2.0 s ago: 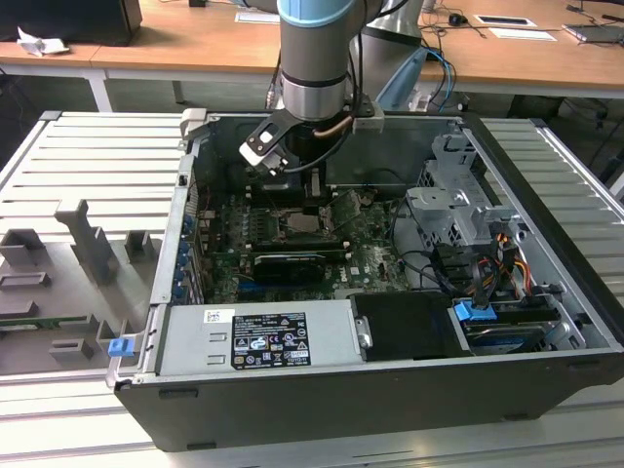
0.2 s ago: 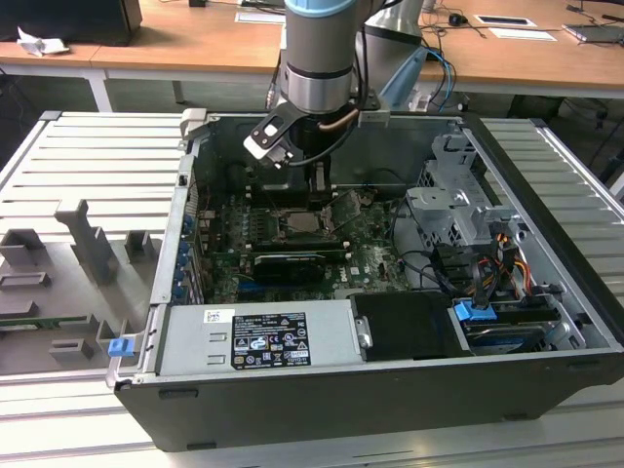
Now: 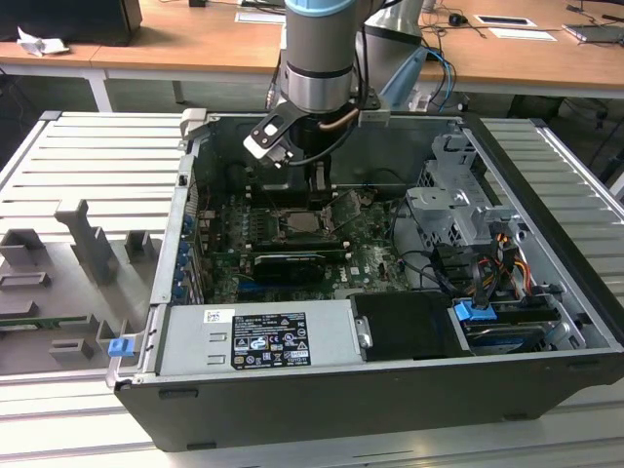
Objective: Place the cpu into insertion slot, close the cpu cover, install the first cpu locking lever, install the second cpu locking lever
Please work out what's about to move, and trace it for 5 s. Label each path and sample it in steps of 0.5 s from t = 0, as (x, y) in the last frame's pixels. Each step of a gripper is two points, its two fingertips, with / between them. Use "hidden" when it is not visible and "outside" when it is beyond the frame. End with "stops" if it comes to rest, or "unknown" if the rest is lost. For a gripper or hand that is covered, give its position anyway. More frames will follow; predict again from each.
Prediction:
gripper: (314, 211)/(314, 211) (318, 211)/(318, 211) (319, 207)/(318, 207) (325, 196)/(325, 196) (339, 195)/(339, 195) (341, 197)/(341, 196) (347, 198)/(347, 198) (350, 199)/(350, 198) (352, 199)/(352, 198) (355, 199)/(355, 198) (357, 199)/(357, 198)

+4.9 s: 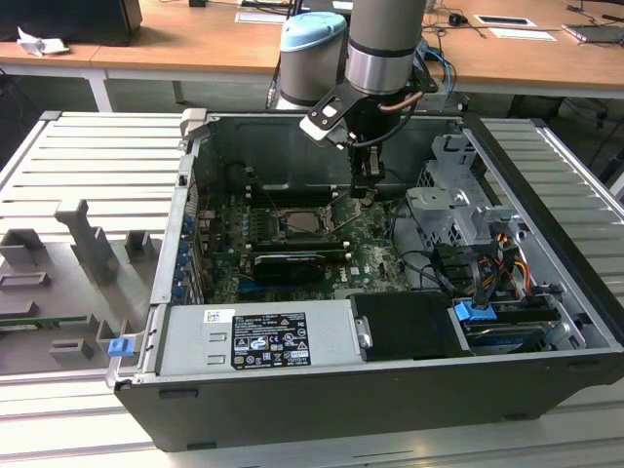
gripper: (357, 199)/(357, 198) (359, 199)/(359, 199) (364, 200)/(364, 199) (370, 201)/(370, 201) (371, 205)/(371, 205) (366, 206)/(366, 206) (365, 206)/(365, 206) (362, 206)/(362, 206) (361, 206)/(361, 206) stops

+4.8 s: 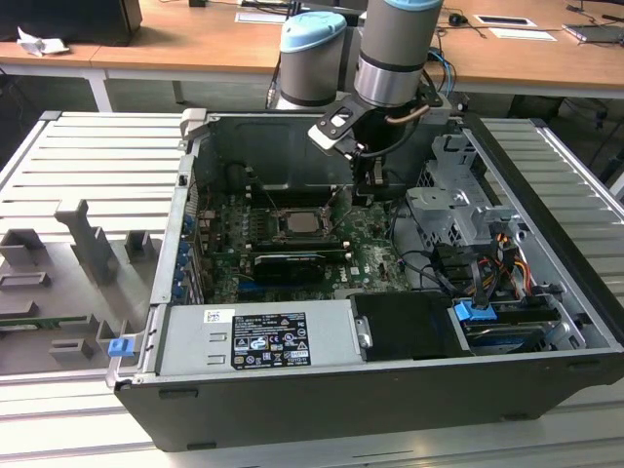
metal CPU socket cover: (336, 209) (334, 208) (332, 207) (329, 207) (324, 209) (319, 212) (314, 214) (309, 217) (306, 221) stops
gripper: (357, 206)/(357, 206) (354, 206)/(354, 206) (350, 206)/(350, 206) (343, 206)/(343, 206) (338, 207)/(338, 206) (331, 207)/(331, 207) (326, 209)/(326, 209) (320, 212)/(320, 212) (316, 213)/(316, 213) (314, 214)/(314, 213) (308, 214)/(308, 213)

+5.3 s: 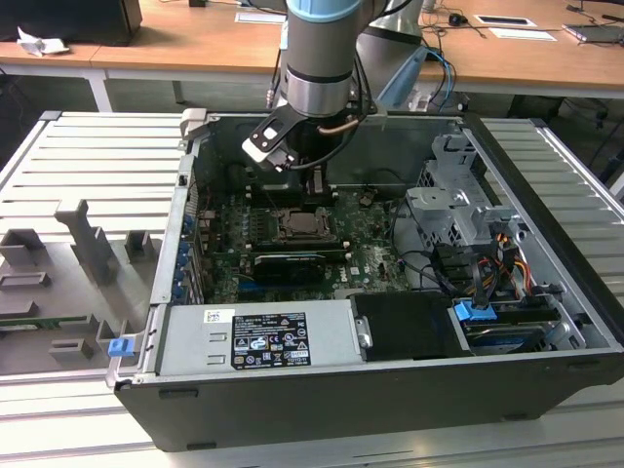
gripper: (307, 214)/(307, 213) (306, 214)/(306, 213) (305, 214)/(305, 213) (305, 212)/(305, 211) (306, 202)/(306, 202) (307, 191)/(307, 191) stops

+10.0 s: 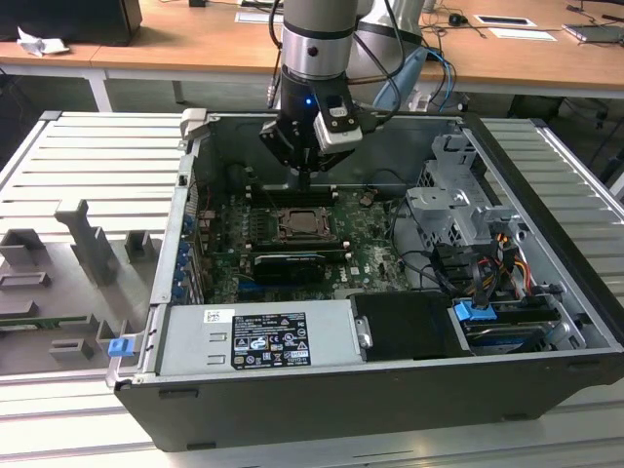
gripper: (303, 191)/(303, 191) (303, 191)/(303, 191) (304, 191)/(303, 191) (304, 191)/(303, 191) (303, 192)/(302, 192) (300, 191)/(299, 191) (298, 192)/(297, 192) (292, 193)/(292, 193) (288, 193)/(287, 193) (276, 194)/(276, 194) (268, 195)/(268, 195)

